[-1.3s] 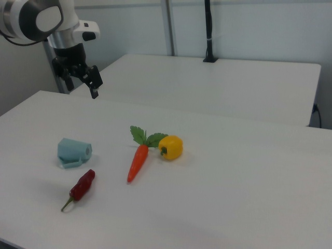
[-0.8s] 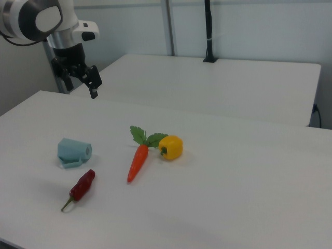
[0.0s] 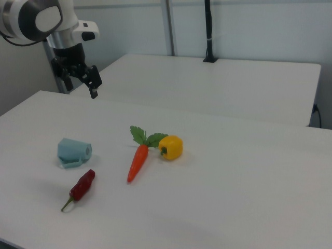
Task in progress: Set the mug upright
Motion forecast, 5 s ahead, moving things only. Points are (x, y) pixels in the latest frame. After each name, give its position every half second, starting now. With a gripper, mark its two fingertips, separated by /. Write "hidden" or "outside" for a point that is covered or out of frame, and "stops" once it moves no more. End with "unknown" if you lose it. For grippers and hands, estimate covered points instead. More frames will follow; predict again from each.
light blue hexagonal mug: (74, 152) (74, 152) (74, 152) (74, 152) (74, 152) (74, 152) (76, 152) (80, 153) (81, 152) (79, 149) (93, 149)
gripper: (96, 97)/(73, 91) (95, 98)/(73, 91) (82, 96)/(62, 90) (54, 98)/(38, 97) (54, 120)/(37, 124) (57, 135)/(42, 140) (70, 142)/(57, 148) (85, 139)/(74, 147) (88, 146)/(83, 150) (87, 146)/(86, 147) (89, 138)/(87, 139)

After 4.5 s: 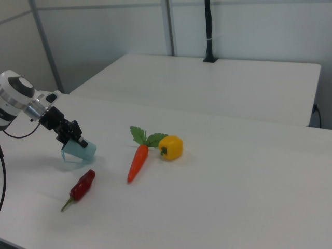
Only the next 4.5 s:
light blue hexagonal mug: (79, 149) (92, 149) (105, 149) (118, 149) (132, 159) (146, 170) (153, 175) stops
gripper: (87, 146)/(86, 147) (88, 139)/(87, 139) (103, 139)/(101, 139) (134, 152)/(132, 152) (160, 175)/(157, 175) (168, 182)/(165, 182) (177, 175)/(156, 172) (158, 125)/(135, 120) (110, 93)/(90, 87) (88, 90)/(67, 83)

